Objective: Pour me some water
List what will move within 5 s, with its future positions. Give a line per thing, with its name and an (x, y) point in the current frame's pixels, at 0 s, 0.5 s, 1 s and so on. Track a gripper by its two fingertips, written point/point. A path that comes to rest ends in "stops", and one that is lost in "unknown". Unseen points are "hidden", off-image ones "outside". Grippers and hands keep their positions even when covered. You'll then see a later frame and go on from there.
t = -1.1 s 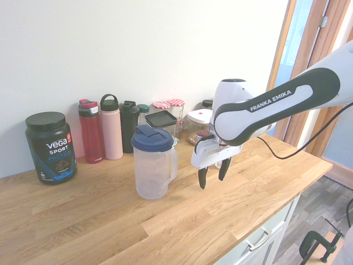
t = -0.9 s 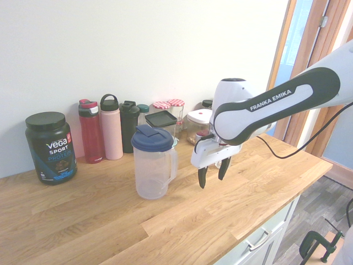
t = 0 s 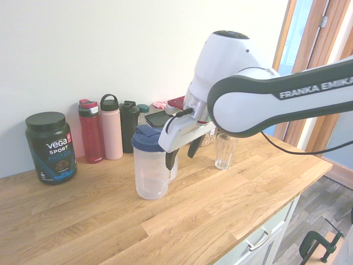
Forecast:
clear pitcher with blue lid: (153, 162) (153, 162) (154, 162) (154, 161) (158, 160) (188, 151) (219, 143) (237, 140) (256, 136) (269, 132) (264, 124)
robot gripper: (169, 170)/(190, 158) (162, 173)/(182, 162) (162, 172)/(178, 162) (164, 169)/(176, 162) (171, 165)/(178, 161) (205, 155)/(210, 151) (239, 144)/(242, 140) (256, 138)/(257, 135) (273, 131)/(272, 129) (284, 124)/(281, 122) (276, 114)/(274, 112)

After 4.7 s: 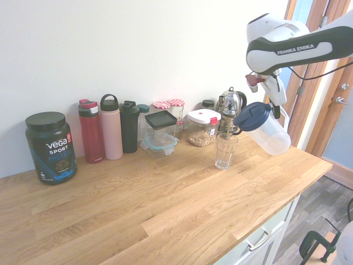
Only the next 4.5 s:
clear pitcher with blue lid: (264, 128) (264, 122) (265, 123) (265, 123) (272, 133) (249, 136) (207, 138) (173, 156) (155, 164) (150, 162)
robot gripper: (277, 119)/(275, 116) (275, 111)/(272, 109) (274, 112)/(272, 110) (275, 113)/(273, 110) (289, 124)/(286, 121) (268, 130)/(267, 128) (225, 138)/(228, 135) (186, 160)/(192, 157) (166, 170)/(174, 167) (160, 168)/(168, 165)

